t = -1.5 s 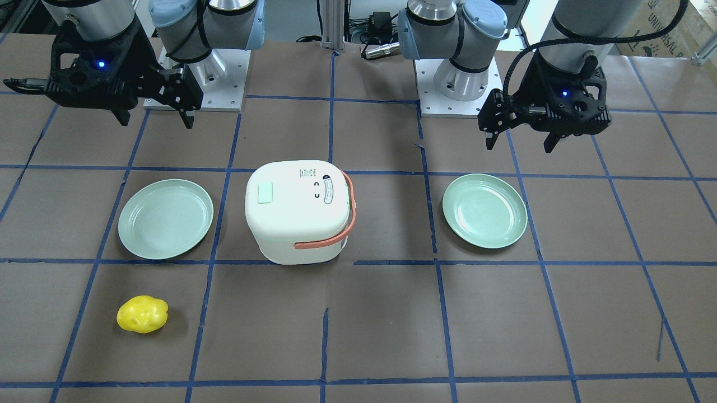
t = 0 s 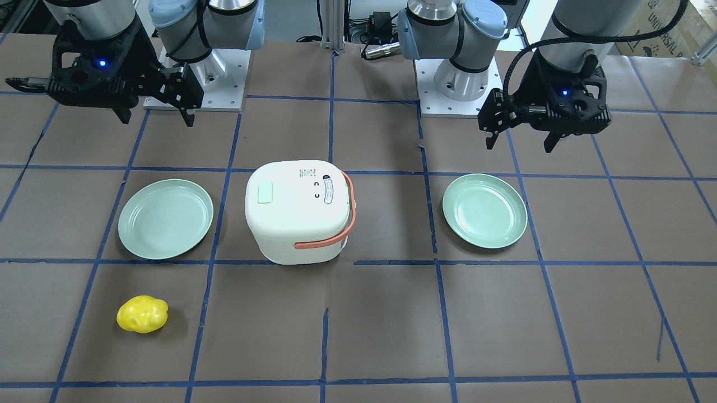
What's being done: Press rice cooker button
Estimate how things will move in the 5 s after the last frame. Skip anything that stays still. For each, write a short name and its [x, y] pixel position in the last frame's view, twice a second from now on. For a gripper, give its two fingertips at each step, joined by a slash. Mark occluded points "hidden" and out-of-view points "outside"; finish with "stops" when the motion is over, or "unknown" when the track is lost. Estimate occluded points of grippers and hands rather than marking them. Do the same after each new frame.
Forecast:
robot's right gripper: [189, 124]/[131, 120] [189, 124]/[131, 120] [189, 124]/[131, 120] [189, 123]/[131, 120] [190, 123]/[131, 120] [189, 124]/[131, 120] [192, 125]/[134, 122] [205, 130]/[155, 129] [205, 135]/[202, 135] [233, 153]/[233, 153] [250, 170]/[250, 170]

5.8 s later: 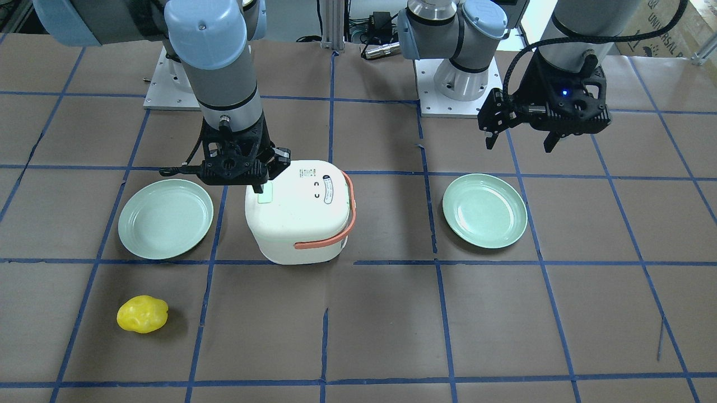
robot's right gripper: [258, 190]/[258, 190] [261, 193]/[260, 193] [262, 194]/[261, 194] [262, 195]/[262, 195] [262, 195]/[262, 195] [262, 195]/[262, 195] [264, 196]/[264, 196] [262, 196]/[261, 196] [248, 193]/[240, 193] [211, 187]/[196, 187] [175, 152]/[149, 151]

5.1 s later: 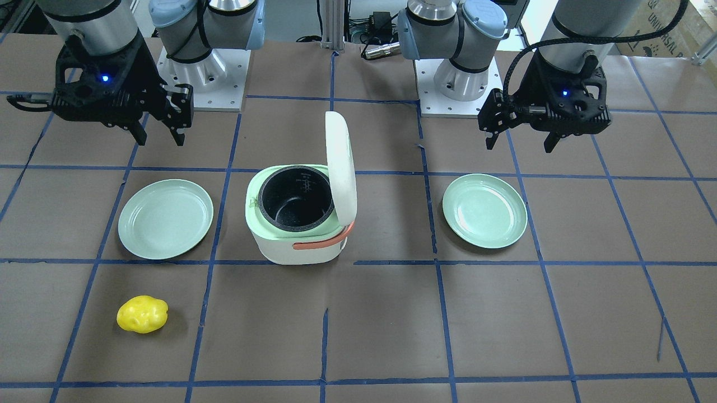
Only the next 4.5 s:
robot's right gripper: [177, 146]/[149, 145] [191, 113]/[131, 114] [192, 113]/[132, 114] [194, 114]/[134, 115] [192, 116]/[133, 117] [189, 117]/[130, 118] [181, 119]/[120, 119] [184, 118]/[125, 118] [189, 117]/[130, 118] [189, 119]/[130, 120]

